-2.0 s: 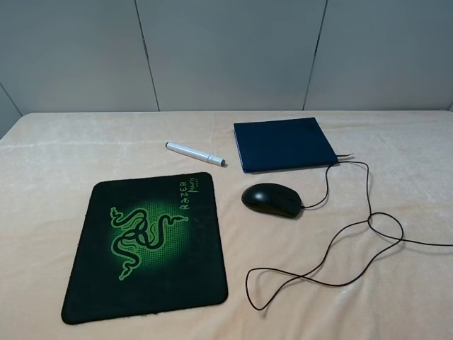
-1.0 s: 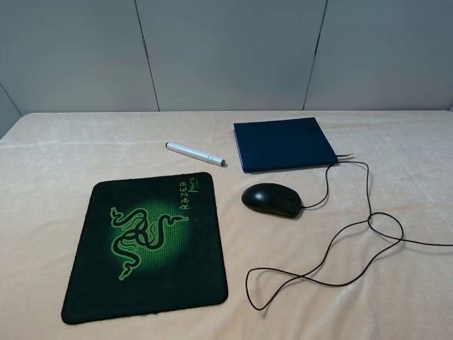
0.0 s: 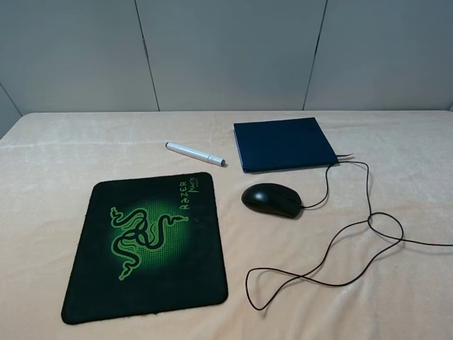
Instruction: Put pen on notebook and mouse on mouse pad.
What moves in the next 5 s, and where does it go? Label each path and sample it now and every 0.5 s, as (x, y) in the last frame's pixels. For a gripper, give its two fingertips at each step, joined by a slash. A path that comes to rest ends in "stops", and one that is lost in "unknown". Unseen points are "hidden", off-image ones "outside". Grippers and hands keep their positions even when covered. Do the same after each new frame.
black robot gripper: outside outside (413, 110)/(408, 98) (346, 101)/(340, 91) (285, 104)/(279, 96) (241, 116)/(236, 109) (200, 129)/(196, 122) (189, 144)/(197, 129) (178, 159)/(197, 136) (176, 171)/(200, 144) (184, 170)/(205, 143)

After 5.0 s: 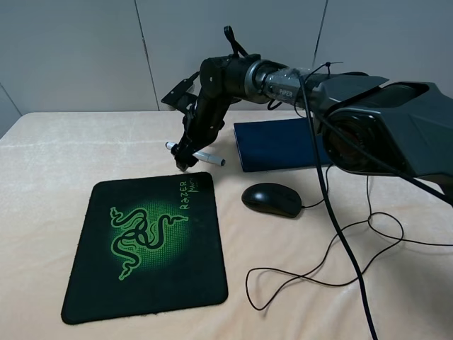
white marker pen: (195, 154) (195, 154) (194, 155) (195, 152) (194, 123) (222, 125) (250, 127) (270, 131) (279, 137) (284, 141) (284, 142)
black robot gripper: (183, 170)/(205, 143) (185, 169)/(203, 147) (182, 164)/(195, 154) (181, 160)/(195, 151) (180, 130)/(194, 122) (211, 130)/(222, 123) (243, 131)/(251, 124) (265, 135)/(271, 127) (274, 141)/(280, 133) (277, 146)/(288, 135) (271, 149)/(296, 132)

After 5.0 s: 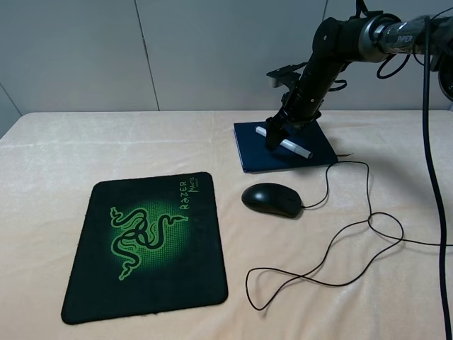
black wired mouse: (272, 200) (272, 200) (272, 200) (272, 200) (272, 200) (273, 200) (276, 200) (279, 198) (257, 200) (221, 205) (183, 211)
black robot gripper: (271, 149)/(296, 132) (277, 129)/(304, 110) (284, 108)/(313, 88) (277, 146)/(303, 123) (271, 184)/(294, 158) (265, 214)/(285, 186) (265, 209)/(282, 186) (265, 205)/(281, 184) (240, 208)/(258, 186) (201, 214)/(221, 191) (160, 221)/(183, 197)

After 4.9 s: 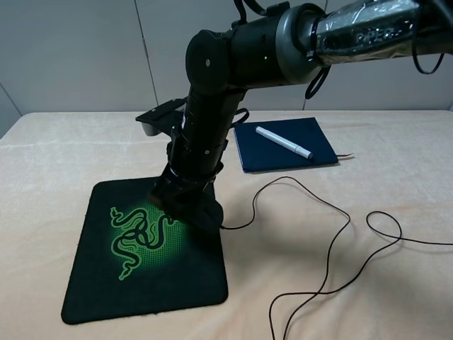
black wired mouse: (193, 209) (151, 217) (144, 225) (146, 228) stops
black robot gripper: (171, 220)/(193, 195) (128, 225)/(153, 203) (121, 234)/(146, 210) (121, 238)/(149, 211) (115, 239)/(156, 201) (103, 206)/(146, 166) (83, 141)/(138, 104) (102, 83)/(166, 43) (216, 127)/(267, 69) (328, 222)/(367, 148) outside

